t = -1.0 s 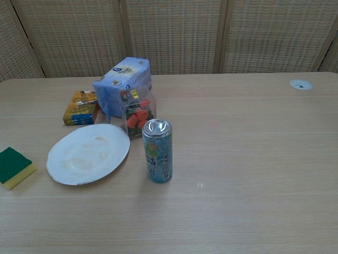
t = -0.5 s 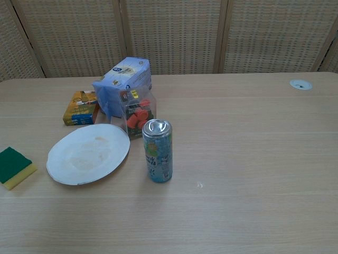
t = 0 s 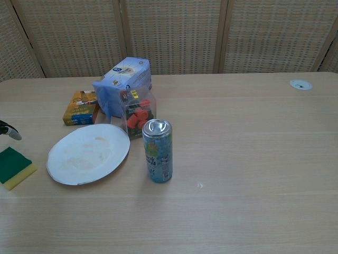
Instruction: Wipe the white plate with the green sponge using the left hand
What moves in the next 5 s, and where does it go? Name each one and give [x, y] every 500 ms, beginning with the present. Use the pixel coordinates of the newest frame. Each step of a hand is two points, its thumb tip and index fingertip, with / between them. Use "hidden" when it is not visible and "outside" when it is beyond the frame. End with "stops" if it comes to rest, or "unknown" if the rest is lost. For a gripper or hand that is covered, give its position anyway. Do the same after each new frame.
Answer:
green and yellow sponge: [13, 168] [13, 168] [14, 162] [47, 130] [93, 135] [97, 147] [94, 135] [89, 144] [92, 134] [99, 137] [101, 130]
robot hand: [0, 183]/[20, 139] [2, 192]/[26, 149] [6, 180]/[27, 150] [40, 144]/[59, 116] [90, 148]/[107, 124] [92, 157]/[109, 136] [91, 148]/[107, 124] [86, 155]/[101, 134] [90, 147]/[107, 123] [97, 149]/[111, 126] [101, 142]/[113, 118]

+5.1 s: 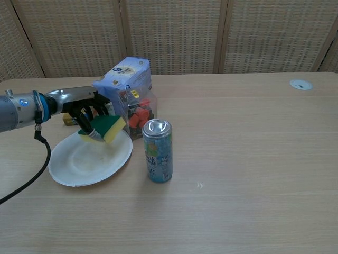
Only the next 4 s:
green and yellow sponge: [102, 129] [102, 143] [100, 131] [95, 128] [96, 125] [42, 111] [6, 125] [16, 134] [16, 134]
robot hand: [102, 140]/[113, 116] [105, 152]/[110, 129] [102, 139]/[107, 116] [98, 136]/[104, 113] [99, 134]/[106, 111] [44, 121]/[55, 98] [5, 132]/[14, 105] [8, 128]/[18, 85] outside

